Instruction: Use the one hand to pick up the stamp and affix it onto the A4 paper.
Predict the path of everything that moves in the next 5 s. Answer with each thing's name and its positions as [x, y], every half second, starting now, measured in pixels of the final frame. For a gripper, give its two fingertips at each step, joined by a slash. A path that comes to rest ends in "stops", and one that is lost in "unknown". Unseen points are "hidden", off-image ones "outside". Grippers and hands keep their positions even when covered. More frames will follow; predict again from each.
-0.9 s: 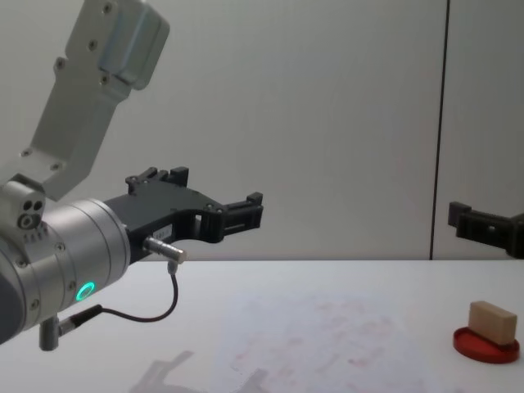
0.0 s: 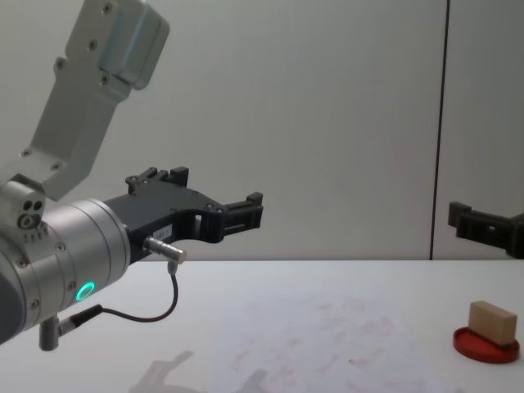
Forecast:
wooden block stamp: [493, 323] [493, 323] [493, 323] [493, 323] [493, 323] [493, 323] [492, 323] [490, 323] [477, 296] [431, 287] [403, 300]
right gripper: [454, 214]/[522, 205] [486, 213]/[522, 205] [518, 243]/[522, 233] [491, 274]/[522, 263] [468, 299]/[522, 287] [459, 318]/[520, 306] [465, 323]/[510, 314] [480, 323]/[504, 318] [468, 296]/[494, 292] [422, 287]/[448, 283] [395, 300]/[421, 294]

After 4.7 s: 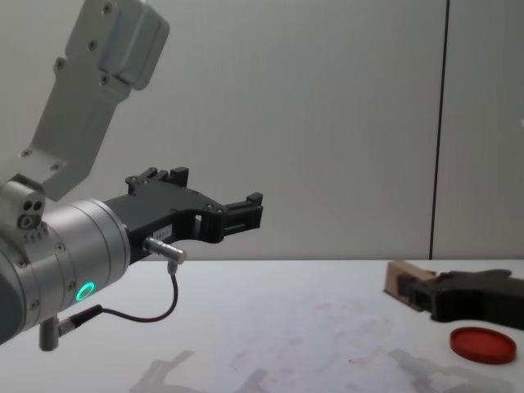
wooden block stamp: [410, 285] [399, 310] [387, 335] [378, 357] [379, 366] [382, 360] [399, 321] [429, 291] [463, 293] [483, 306] [488, 315]
right gripper: [402, 284]/[428, 280] [390, 310]/[416, 304] [379, 336]/[404, 328] [369, 358]/[394, 349] [370, 368]/[395, 359] [374, 361]/[398, 353] [392, 322]/[417, 316] [421, 291]/[447, 287] [455, 294]/[480, 290] [474, 307]/[499, 302] [479, 318]/[504, 312]

